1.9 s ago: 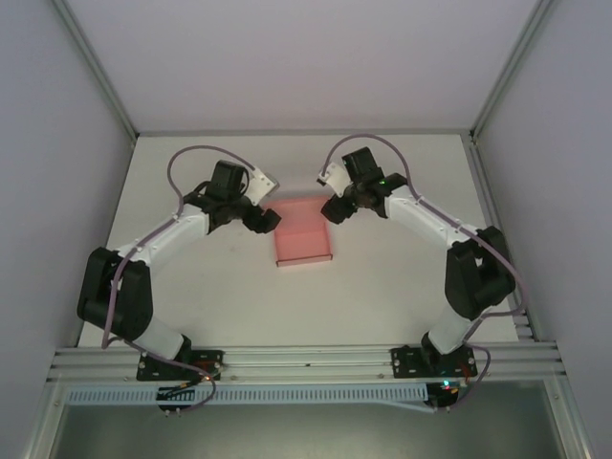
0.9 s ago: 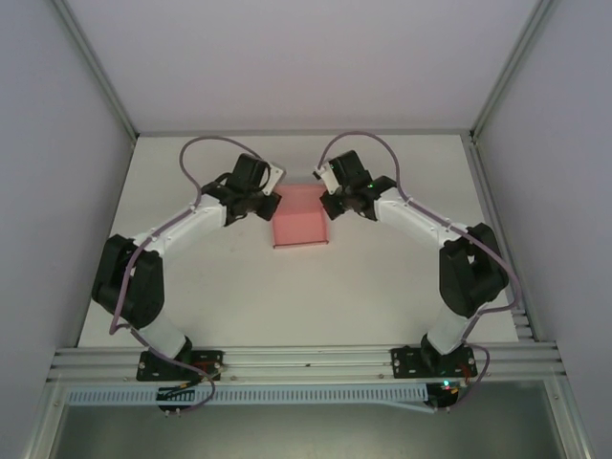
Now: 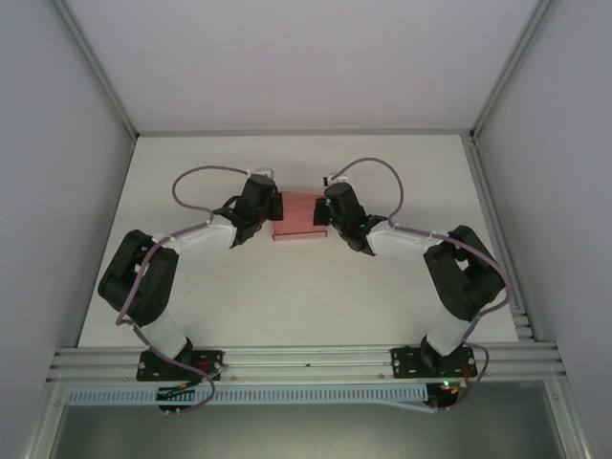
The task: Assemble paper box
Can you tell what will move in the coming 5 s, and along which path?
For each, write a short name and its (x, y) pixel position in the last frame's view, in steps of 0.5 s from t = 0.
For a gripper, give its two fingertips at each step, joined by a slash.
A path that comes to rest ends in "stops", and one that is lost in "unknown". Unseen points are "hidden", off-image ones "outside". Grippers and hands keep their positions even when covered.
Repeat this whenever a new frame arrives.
pink paper box: (299, 216) (301, 223) (303, 229) (300, 233) (299, 240) (301, 238) (302, 242) (303, 246) (305, 245) (307, 239) (310, 233)
robot's left gripper: (272, 197)/(273, 197) (274, 212)/(280, 212) (253, 211)/(286, 212) (237, 211)/(267, 197) (257, 229)/(281, 217) (265, 243)/(282, 236) (273, 238)/(280, 236) (277, 238)/(278, 237) (278, 235)/(278, 235) (276, 233)/(281, 231) (283, 211)/(309, 233)
robot's right gripper: (320, 200)/(320, 200) (324, 212)/(325, 212) (329, 218)/(329, 218) (327, 222)/(328, 222) (326, 236)/(331, 234) (330, 249)/(345, 245) (337, 244)/(370, 239) (337, 225)/(364, 228) (322, 235)/(343, 242) (320, 230)/(327, 234) (327, 216)/(333, 223)

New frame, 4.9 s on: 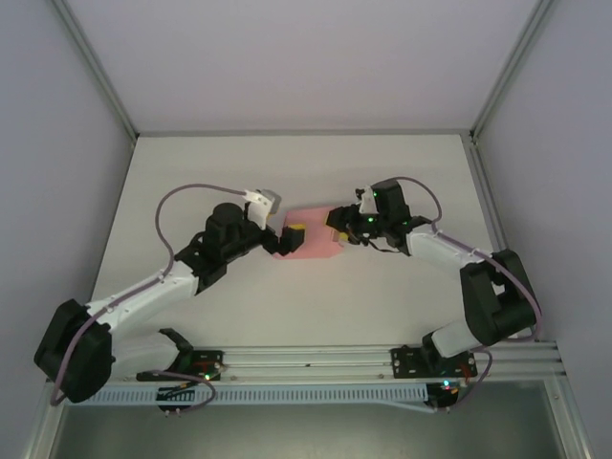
pink paper box: (310, 233) (312, 233) (315, 232) (317, 238) (311, 247) (307, 251) (307, 251) (307, 249) (308, 246) (306, 249) (302, 253)
robot's left gripper: (277, 207)/(303, 223) (289, 221)/(309, 253) (286, 220)/(299, 244) (296, 232)/(301, 245) (288, 245)/(291, 258) (287, 246)/(290, 259) (288, 245)/(291, 259) (288, 244)/(291, 257) (291, 242)/(294, 254) (290, 241)/(294, 255) (291, 225)/(303, 255)
robot's right gripper: (324, 222)/(331, 228) (328, 218)/(333, 228) (327, 222)/(332, 234) (330, 215)/(345, 239) (358, 201)/(383, 193) (332, 241)/(343, 228) (333, 242)/(340, 231) (331, 233)/(332, 233) (331, 229)/(332, 229) (332, 232)/(332, 232) (331, 235)/(331, 234)

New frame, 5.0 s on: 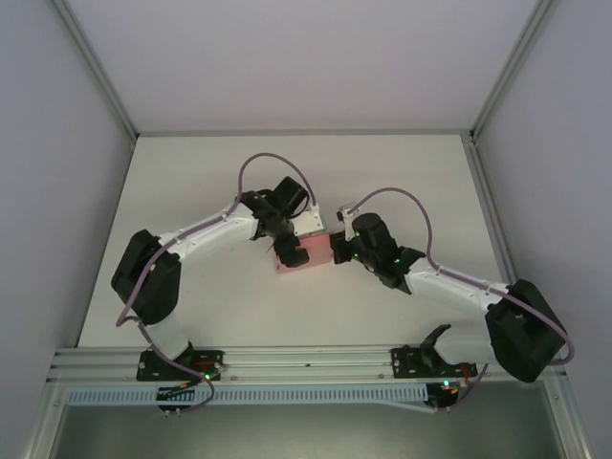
pink paper box: (302, 253) (302, 257) (302, 258) (301, 259) (300, 260) (300, 261) (302, 263) (304, 262) (306, 263) (308, 266) (308, 268)
robot's left gripper: (291, 224)/(303, 255) (266, 217)/(291, 240) (262, 244)/(275, 251) (271, 247)/(271, 247) (273, 246)/(273, 246) (272, 244)/(272, 244) (272, 257)/(272, 257) (276, 258)/(276, 258) (277, 258)/(277, 258) (268, 264)/(282, 266) (250, 254)/(283, 251)
robot's right gripper: (331, 235)/(331, 235) (329, 238)/(329, 238) (327, 239)/(327, 239) (328, 242)/(328, 242) (329, 247)/(329, 247) (329, 247)/(329, 247) (327, 248)/(328, 248) (322, 253)/(334, 250) (326, 235)/(349, 234) (329, 246)/(342, 248) (328, 246)/(339, 247)

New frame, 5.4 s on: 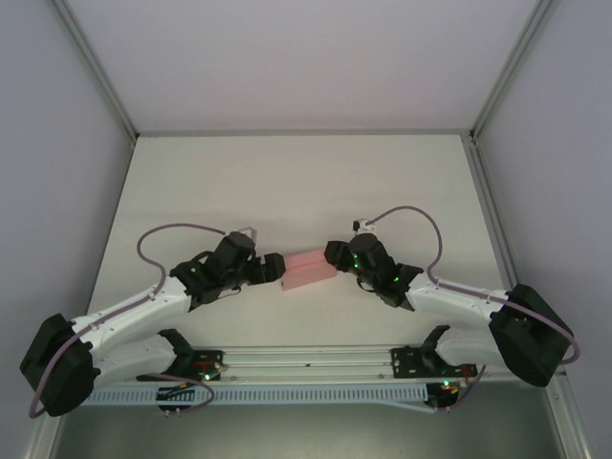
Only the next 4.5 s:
pink paper box: (308, 269) (306, 269) (305, 269) (303, 270) (303, 267) (303, 264) hidden (318, 232) stops
robot's left gripper: (254, 268)/(280, 262) (277, 267)/(278, 267) (276, 267)/(278, 266) (245, 218)/(278, 213) (214, 208)/(246, 199) (211, 212)/(243, 204) (206, 216)/(238, 207) (200, 214)/(233, 205) (183, 203)/(217, 195) (164, 222)/(198, 216)
robot's right gripper: (328, 246)/(339, 248) (329, 247)/(333, 247) (328, 245)/(332, 245) (308, 230)/(339, 218) (306, 277)/(302, 242) (307, 261)/(305, 248) (310, 223)/(312, 211) (320, 254)/(322, 227) (342, 219)/(364, 189) (401, 219)/(435, 218)

